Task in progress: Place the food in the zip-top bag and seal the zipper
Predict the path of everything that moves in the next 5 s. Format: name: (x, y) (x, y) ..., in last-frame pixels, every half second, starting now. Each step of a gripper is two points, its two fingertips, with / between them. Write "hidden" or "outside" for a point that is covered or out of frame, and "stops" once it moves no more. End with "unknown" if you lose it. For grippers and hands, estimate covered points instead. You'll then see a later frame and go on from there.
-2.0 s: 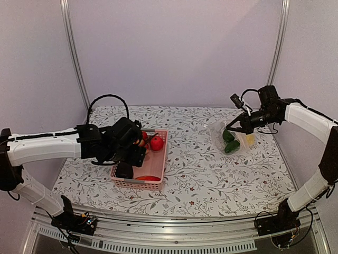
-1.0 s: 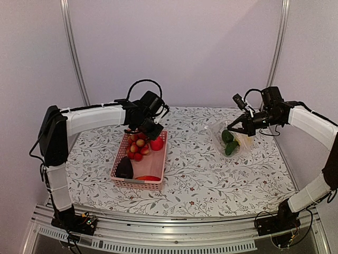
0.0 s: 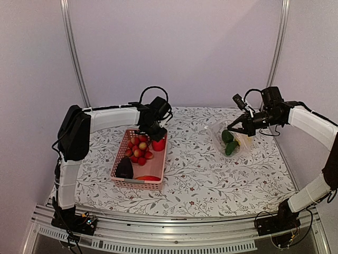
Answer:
clear zip-top bag: (230, 139) (230, 139) (219, 143) (213, 148) (213, 147) (213, 148) (212, 150) (213, 150) (214, 151) (217, 149) (223, 135)
bunch of red lychees: (138, 150) (144, 131) (150, 116) (163, 111) (203, 130) (221, 137) (220, 142) (216, 148) (212, 153) (208, 158) (211, 151)
green avocado: (228, 137) (228, 137) (211, 147) (199, 155) (198, 155) (198, 156) (197, 157) (197, 157) (197, 158) hidden (196, 152)
green cucumber: (231, 148) (231, 148) (220, 156) (211, 162) (211, 162) (211, 162) (210, 164) (210, 165) (210, 165) (218, 164) (224, 156)
yellow pear: (243, 140) (243, 140) (226, 149) (218, 154) (217, 153) (217, 154) (217, 157) (218, 158) (219, 160) (221, 155) (227, 148)
robot's left gripper: (156, 135)/(157, 135) (156, 111)/(156, 111) (148, 83)/(149, 83) (154, 70)/(154, 70) (205, 98)/(205, 98) (229, 107)/(229, 108) (234, 114)/(234, 115) (229, 126)/(229, 127) (225, 134)/(225, 135) (220, 131)/(223, 140) (205, 108)/(217, 129)
robot's right gripper: (228, 128)/(228, 128) (228, 129)/(228, 129) (217, 128)/(217, 128) (214, 129)/(214, 129) (212, 127)/(212, 127) (213, 129)/(213, 129) (215, 129)/(215, 129) (216, 130)/(216, 130) (216, 130)/(216, 130) (217, 127)/(217, 127) (233, 97)/(233, 97)

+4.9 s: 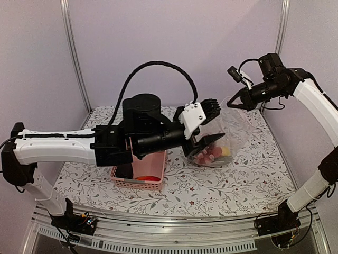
clear zip-top bag: (220, 137) (240, 122) (233, 134) (231, 142) (231, 143) (231, 143) (231, 143) (230, 144) (223, 148) (216, 155) (215, 157)
bunch of red lychees: (208, 155) (234, 128) (230, 136) (227, 141) (227, 141) (227, 141) (227, 142) (226, 142) (218, 148) (210, 155) (209, 158)
red apple: hidden (159, 143) (159, 143) (159, 143) (159, 143) (158, 143) (155, 143) (147, 134) (153, 133) (191, 146) (219, 152)
green avocado: (192, 156) (223, 128) hidden hidden hidden hidden hidden hidden hidden hidden hidden
green cucumber: (220, 159) (249, 131) (239, 146) (236, 152) (236, 153) (236, 153) (236, 153) (235, 154) (228, 157) (219, 165) (218, 167)
yellow pear: (224, 152) (246, 122) (245, 137) (246, 141) (246, 141) (246, 141) (246, 142) (246, 142) (243, 146) (234, 154) (230, 160)
robot's left gripper: (214, 114)/(223, 134) (158, 119)/(175, 131) (129, 134)/(146, 139) (135, 136)/(150, 140) (145, 135)/(158, 137) (152, 137)/(164, 137) (154, 141)/(162, 141) (141, 130)/(151, 130) (145, 130)/(154, 134) (188, 140)/(196, 152) (216, 146)/(223, 158)
robot's right gripper: (228, 105)/(228, 105) (238, 99)/(238, 99) (232, 120)/(232, 120) (230, 129)/(230, 129) (230, 130)/(230, 130) (230, 130)/(230, 130) (230, 130)/(230, 130) (229, 130)/(229, 130) (219, 133)/(219, 133) (210, 140)/(210, 140) (213, 138)/(213, 138)

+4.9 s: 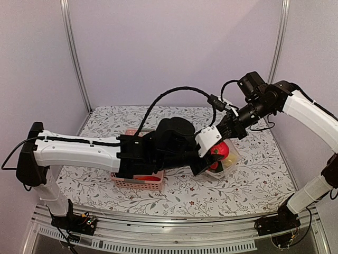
clear zip-top bag: (215, 157) (215, 157) (215, 158) (213, 155) (213, 151) (212, 147) (212, 145) (212, 147) (211, 152) stops
bunch of red lychees: (209, 158) hidden hidden hidden (204, 166) (204, 161) (204, 151) (204, 149) (205, 154) stops
red apple: (219, 151) (218, 162) hidden hidden (222, 161) (222, 158) (222, 151) (221, 151) (221, 155) stops
green cucumber: (218, 167) hidden hidden hidden (212, 171) (212, 168) (213, 162) stops
yellow pear: (230, 160) (230, 163) hidden hidden (224, 171) hidden hidden hidden hidden hidden hidden
robot's left gripper: (215, 144)/(222, 156) (219, 141)/(232, 168) (228, 153)/(232, 172) (225, 174)/(225, 174) (222, 149)/(222, 149) (211, 123)/(218, 138) (194, 134)/(207, 154) (141, 137)/(159, 151) (130, 147)/(145, 158) (143, 161)/(152, 171) (142, 169)/(150, 179)
robot's right gripper: (213, 138)/(213, 138) (213, 136)/(213, 136) (215, 137)/(215, 137) (217, 137)/(217, 137) (217, 123)/(217, 123) (219, 104)/(219, 104) (214, 122)/(214, 122) (211, 135)/(211, 135) (210, 141)/(210, 141) (212, 143)/(212, 143) (212, 144)/(212, 144)

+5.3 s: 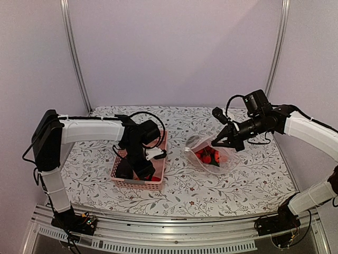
clear zip-top bag: (212, 155) (212, 154) (212, 154) (212, 154) (212, 153) (212, 153) (212, 153) (212, 153) (213, 148) (212, 147) (212, 152)
bunch of red lychees: (206, 157) (206, 156) (206, 156) (206, 156) (206, 156) (206, 156) (206, 156) (206, 156) (204, 151) (202, 152) (201, 165)
red-orange mango: (147, 180) (148, 181) (148, 181) (148, 181) (148, 177) (146, 178) (145, 178) (143, 160) (161, 133) (193, 127) (221, 142)
green avocado: (193, 142) (193, 142) (193, 142) (193, 142) (194, 142) (194, 142) (194, 142) (194, 142) (193, 146) (190, 152) (185, 165)
green cucumber: (213, 160) (213, 160) (213, 160) (213, 160) (213, 160) (213, 160) (213, 160) (213, 160) (214, 162) (214, 164) (216, 172)
robot's left gripper: (141, 172)/(149, 182) (143, 169)/(151, 179) (144, 161)/(151, 171) (144, 169)/(150, 178) (139, 144)/(149, 152) (145, 167)/(153, 176) (145, 176)/(151, 183) (145, 159)/(151, 166) (143, 110)/(150, 116) (200, 119)/(207, 133) (227, 128)/(233, 142)
robot's right gripper: (213, 144)/(213, 144) (213, 143)/(213, 143) (213, 143)/(213, 143) (214, 143)/(214, 143) (214, 142)/(214, 142) (214, 142)/(214, 142) (214, 142)/(214, 142) (214, 142)/(214, 142) (215, 124)/(215, 124) stops

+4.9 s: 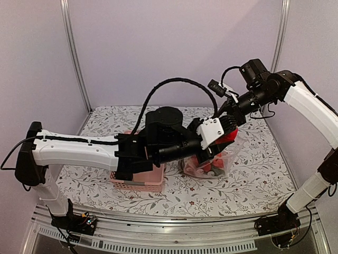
clear zip-top bag: (212, 152) (212, 152) (213, 152) (213, 153) (214, 147) (224, 135) (224, 146) (222, 147) stops
bunch of red lychees: (201, 165) (201, 165) (201, 166) (201, 167) (203, 161) (215, 146) (218, 147) (215, 148) stops
red apple: (218, 163) (218, 164) (218, 165) (218, 166) hidden hidden (233, 150) (231, 153) stops
red-orange mango: (225, 137) (204, 163) (202, 168) (202, 169) (205, 161) (215, 146) hidden (212, 156) stops
dark purple eggplant: (124, 170) (124, 170) (124, 170) (124, 170) (124, 170) (124, 170) hidden (124, 170) (127, 169) (136, 166) (140, 165)
green cucumber: (216, 171) (217, 172) (217, 172) hidden (220, 168) (229, 151) hidden (224, 162) stops
robot's left gripper: (227, 127)/(232, 141) (224, 118)/(235, 141) (229, 137)/(236, 159) (224, 157)/(227, 170) (234, 140)/(234, 140) (231, 132)/(234, 142) (186, 147)/(198, 164) (126, 160)/(143, 164) (116, 169)/(132, 171) (132, 161)/(145, 163) (133, 157)/(149, 161)
robot's right gripper: (212, 123)/(212, 123) (212, 123)/(212, 123) (212, 124)/(212, 124) (213, 126)/(213, 126) (219, 112)/(219, 112) (229, 116)/(229, 116) (224, 126)/(224, 126) (220, 128)/(220, 128) (221, 130)/(221, 130) stops

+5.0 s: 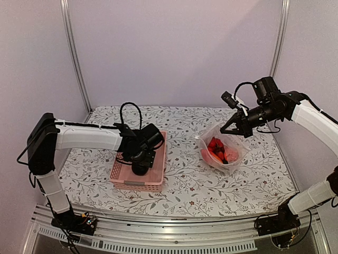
dark purple eggplant: (140, 165) (139, 164) (140, 164) (140, 161) (138, 152) (167, 140) (212, 142) (240, 147) (240, 146) (237, 145) hidden
robot's left gripper: (133, 157)/(149, 161) (130, 159)/(147, 162) (135, 160)/(149, 162) (133, 157)/(147, 159) (132, 146)/(146, 149) (159, 135)/(174, 142) (211, 133)/(223, 153) (236, 137)/(242, 158) (230, 136)/(235, 158) (231, 131)/(238, 157) (228, 143)/(234, 165)

